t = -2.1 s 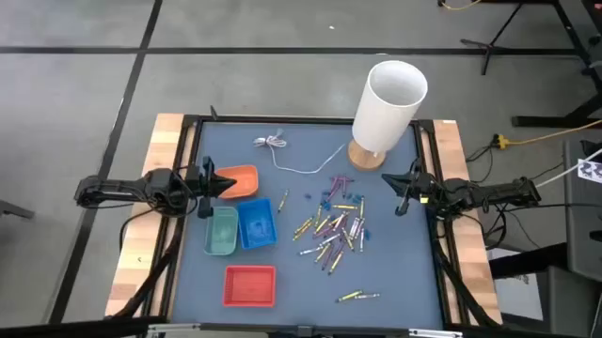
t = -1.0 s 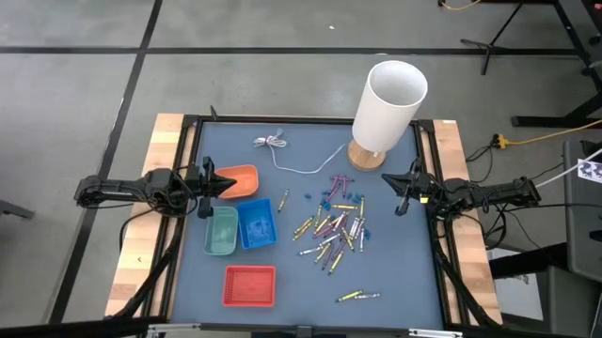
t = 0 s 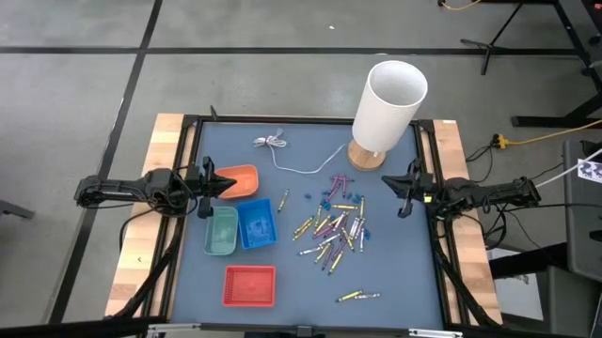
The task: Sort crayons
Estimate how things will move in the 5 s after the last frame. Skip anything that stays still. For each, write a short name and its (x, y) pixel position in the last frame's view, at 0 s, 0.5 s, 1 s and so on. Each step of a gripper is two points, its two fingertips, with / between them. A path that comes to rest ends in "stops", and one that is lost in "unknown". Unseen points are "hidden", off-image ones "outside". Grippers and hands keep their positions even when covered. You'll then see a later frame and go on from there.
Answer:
purple crayon: (344, 187) (344, 187) (344, 187) (344, 187) (344, 187) (344, 187) (344, 187) (344, 187) (344, 187) (343, 186) (314, 180)
robot's right gripper: (382, 179)/(382, 178) (383, 180)/(384, 173) (380, 183)/(381, 172) (353, 181)/(359, 170) (342, 183)/(350, 176) (341, 185)/(350, 180) (342, 188)/(351, 184) (342, 187)/(348, 184) (343, 186)/(346, 185) (344, 186)/(345, 186) (333, 187)/(334, 186)

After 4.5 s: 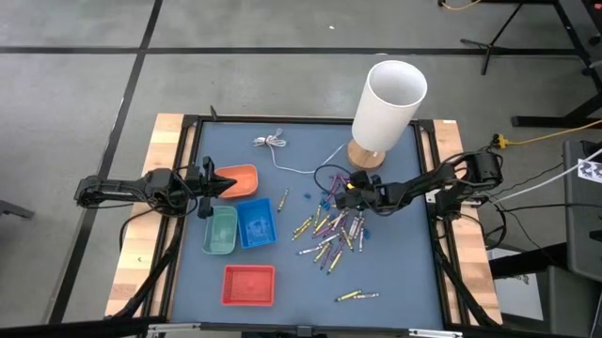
purple crayon: (343, 186) (314, 180) (286, 173) (257, 167) (249, 174) (242, 180) (238, 183) stops
robot's left gripper: (237, 182)/(237, 182) (237, 182)/(237, 182) (237, 182)/(237, 182) (237, 182)/(237, 182) (237, 182)/(237, 182) (237, 182)/(237, 182) (237, 182)/(237, 182) (233, 178)/(233, 178) (244, 164)/(245, 170) (282, 167)/(285, 172) (292, 179)/(295, 183)
robot's right gripper: (344, 186)/(345, 186) (333, 187)/(334, 186) (296, 171)/(297, 169) (254, 167)/(255, 165) (244, 168)/(245, 167) (241, 175)/(243, 170) (242, 176)/(246, 167) (268, 171)/(270, 160) (311, 177)/(312, 165) (346, 188)/(348, 177) (356, 196)/(358, 186)

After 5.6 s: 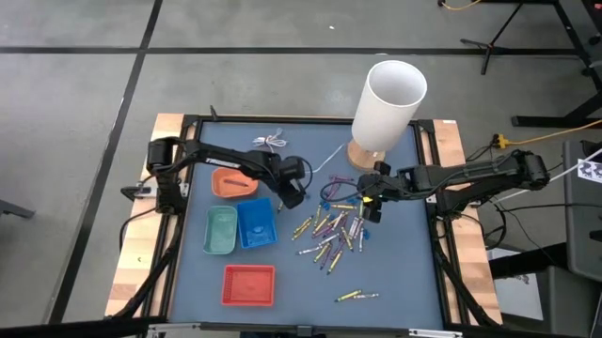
yellow crayon: (282, 201) (282, 201) (282, 201) (282, 200) (282, 197) (277, 195) (268, 197) hidden hidden (227, 235) (227, 235)
robot's left gripper: (287, 190)/(291, 194) (288, 191)/(291, 196) (286, 194)/(290, 199) (287, 195)/(289, 197) (288, 196)/(288, 196) (292, 191)/(292, 191) (259, 203)/(259, 203) (225, 223)/(226, 223) (218, 224)/(221, 227) (226, 211)/(229, 214) (250, 202)/(252, 206)
robot's right gripper: (358, 197)/(361, 188) (358, 197)/(361, 188) (357, 197)/(359, 187) (357, 197)/(359, 187) (357, 197)/(359, 187) (357, 197)/(359, 187) (357, 197)/(359, 187) (356, 197)/(359, 187) (355, 197)/(358, 187) (346, 186)/(349, 176) (344, 178)/(347, 169)

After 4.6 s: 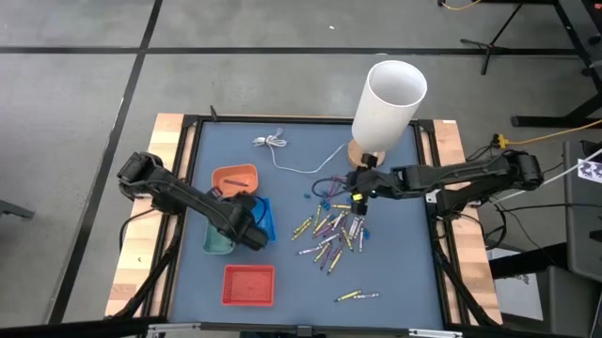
purple crayon: (342, 178) hidden hidden hidden hidden hidden hidden (310, 166) (282, 167) (254, 169) (244, 169)
robot's left gripper: (229, 209)/(232, 212) (252, 200)/(254, 204) (253, 200)/(256, 204) (255, 201)/(258, 205) (255, 201)/(258, 205) (255, 201)/(258, 205) (255, 202)/(258, 206) (251, 205)/(254, 209) (241, 197)/(243, 201) (242, 200)/(244, 204) (244, 201)/(246, 205)
robot's right gripper: (343, 186)/(345, 176) (344, 177)/(347, 168) (346, 180)/(349, 171) (347, 185)/(349, 176) (347, 186)/(348, 184) (348, 186)/(348, 185) (344, 181)/(344, 180) (327, 170)/(327, 169) (285, 168)/(285, 166) (258, 172)/(258, 171) (246, 171)/(247, 170)

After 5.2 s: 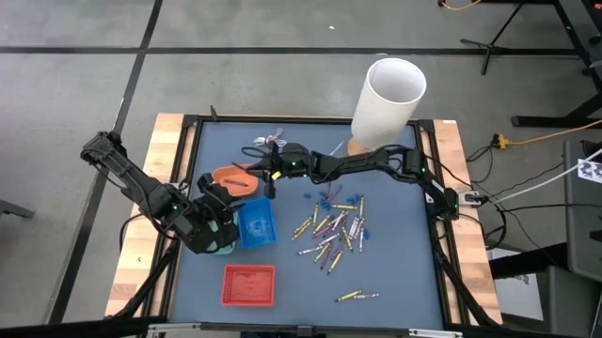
purple crayon: (242, 168) (226, 178) hidden hidden hidden (236, 189) stops
robot's left gripper: (244, 201)/(246, 206) (245, 201)/(247, 206) (266, 198)/(269, 205) (298, 206)/(300, 214) (301, 218)/(303, 225) (302, 222)/(304, 229) (301, 221)/(303, 227) (299, 220)/(301, 227) (300, 221)/(301, 224) (300, 220)/(300, 220) (303, 219)/(303, 219)
robot's right gripper: (246, 172)/(246, 169) (252, 174)/(253, 167) (297, 161)/(298, 152) (343, 163)/(343, 154) (350, 180)/(349, 172) (351, 189)/(351, 182) stops

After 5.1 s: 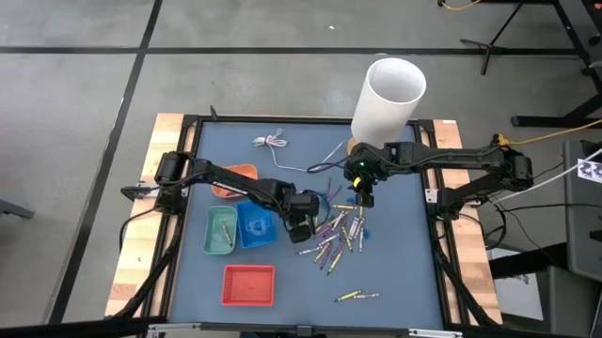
robot's left gripper: (303, 218)/(303, 218) (284, 222)/(284, 222) (247, 223)/(247, 223) (219, 221)/(219, 221) (216, 229)/(217, 229) (216, 227)/(221, 230) (226, 218)/(231, 221) (234, 197)/(238, 201) (240, 192)/(244, 196) (248, 201)/(252, 206) (248, 203)/(252, 208)
robot's right gripper: (349, 189)/(349, 181) (349, 189)/(349, 181) (349, 189)/(349, 181) (349, 189)/(349, 181) (349, 189)/(350, 181) (349, 189)/(350, 181) (348, 188)/(349, 181) (331, 178)/(332, 170) (326, 175)/(327, 167) (334, 191)/(333, 184) (335, 196)/(334, 189)

